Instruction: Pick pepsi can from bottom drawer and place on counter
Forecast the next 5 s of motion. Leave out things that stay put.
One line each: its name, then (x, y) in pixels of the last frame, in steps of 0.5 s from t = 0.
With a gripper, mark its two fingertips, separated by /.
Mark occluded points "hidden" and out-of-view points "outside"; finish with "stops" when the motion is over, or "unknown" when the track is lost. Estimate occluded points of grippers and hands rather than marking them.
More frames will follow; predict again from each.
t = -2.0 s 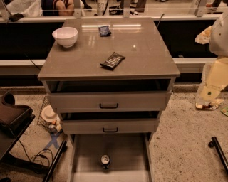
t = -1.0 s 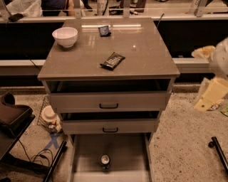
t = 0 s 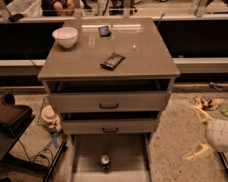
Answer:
robot gripper: (192, 106)/(186, 159) (187, 110)/(180, 161) (171, 123)/(165, 168) (160, 131)/(154, 172) (149, 135)/(143, 173) (145, 136)/(139, 173) (135, 136)/(128, 170) (126, 139)/(121, 172) (118, 143)/(115, 175) (112, 145)/(110, 177) (107, 146)/(107, 178)

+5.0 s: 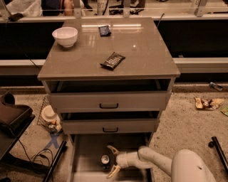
blue pepsi can: (105, 162) (105, 162) (105, 162) (105, 163) (106, 163) (112, 162) (125, 157) (134, 151) (140, 145) (141, 142) (149, 131)
robot gripper: (107, 146)/(107, 178) (103, 152)/(103, 172) (102, 155)/(101, 169) (101, 156)/(101, 168) (103, 156)/(102, 168) (108, 154)/(108, 167) (120, 147)/(120, 161) (129, 141)/(128, 155) (136, 134)/(134, 148) (137, 130)/(135, 144) (146, 118)/(143, 132)

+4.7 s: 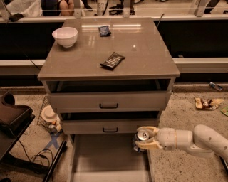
blue pepsi can: (141, 141) (153, 126) (167, 108) (182, 85) (187, 71) (183, 58) (176, 41) (165, 27) (156, 24) (148, 26) (141, 31)
robot gripper: (137, 129)/(136, 143) (150, 113)/(147, 126) (166, 96)/(160, 106) (182, 71)/(175, 80) (185, 57)/(178, 65) (182, 44)/(175, 53) (175, 28)/(169, 36) (163, 15)/(157, 21) (154, 12)/(149, 17) (145, 15)/(141, 19) (139, 21)/(134, 25)

